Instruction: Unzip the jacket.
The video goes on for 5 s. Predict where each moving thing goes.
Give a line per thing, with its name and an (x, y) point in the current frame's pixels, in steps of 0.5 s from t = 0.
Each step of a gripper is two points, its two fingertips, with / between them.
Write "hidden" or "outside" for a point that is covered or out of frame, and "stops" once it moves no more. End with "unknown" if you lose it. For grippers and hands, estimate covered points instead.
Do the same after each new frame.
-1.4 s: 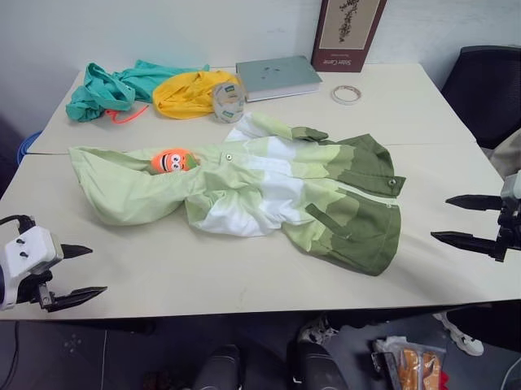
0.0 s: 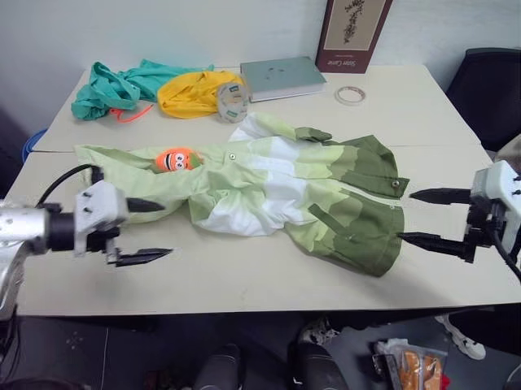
green and white hooded jacket: (254, 188) (254, 188) (255, 190) (261, 211) (262, 218) stops
orange carrot plush zipper charm: (178, 160) (178, 160) (180, 160) (181, 174) (179, 179) (178, 179) (178, 179) (183, 179) (267, 174) (291, 193) (298, 212)
left gripper: (165, 208)/(174, 250) (222, 201)/(219, 235) (239, 217)/(234, 232) (224, 266)/(223, 271) (216, 268)/(217, 293) (166, 178)/(186, 206) (167, 163)/(178, 191) (182, 173)/(184, 184) (262, 167)/(261, 174) (284, 168)/(276, 189) (273, 162)/(263, 195)
right gripper: (409, 196)/(396, 235) (369, 224)/(358, 260) (356, 249)/(350, 268) (378, 280)/(378, 286) (384, 279)/(390, 291) (378, 216)/(377, 262) (361, 193)/(356, 247) (358, 190)/(351, 241) (365, 198)/(350, 242) (357, 197)/(340, 237) (335, 190)/(324, 229)

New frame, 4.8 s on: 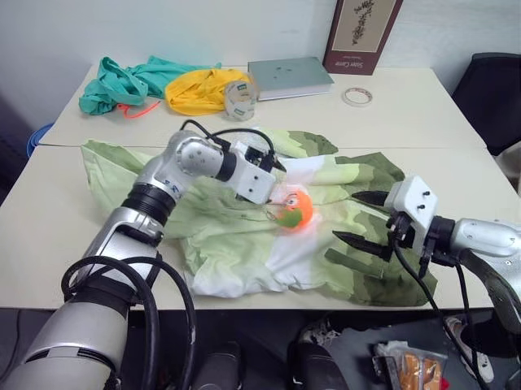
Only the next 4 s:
green and white hooded jacket: (266, 219) (261, 219) stops
orange carrot plush zipper charm: (294, 209) (301, 216) (297, 217) (295, 219) (321, 204) (421, 187) (476, 181) (423, 192) (409, 210)
left gripper: (287, 171)/(274, 202) (259, 160)/(252, 196) (258, 192)/(251, 223) (256, 199)/(253, 224) (253, 200)/(253, 220) (243, 204)/(243, 222) (235, 207)/(235, 225) (203, 194)/(204, 220) (160, 171)/(161, 209)
right gripper: (351, 195)/(332, 232) (316, 188)/(314, 226) (302, 202)/(309, 224) (305, 212)/(308, 217) (333, 201)/(335, 206) outside outside (451, 184)/(445, 201) (458, 189)/(444, 223)

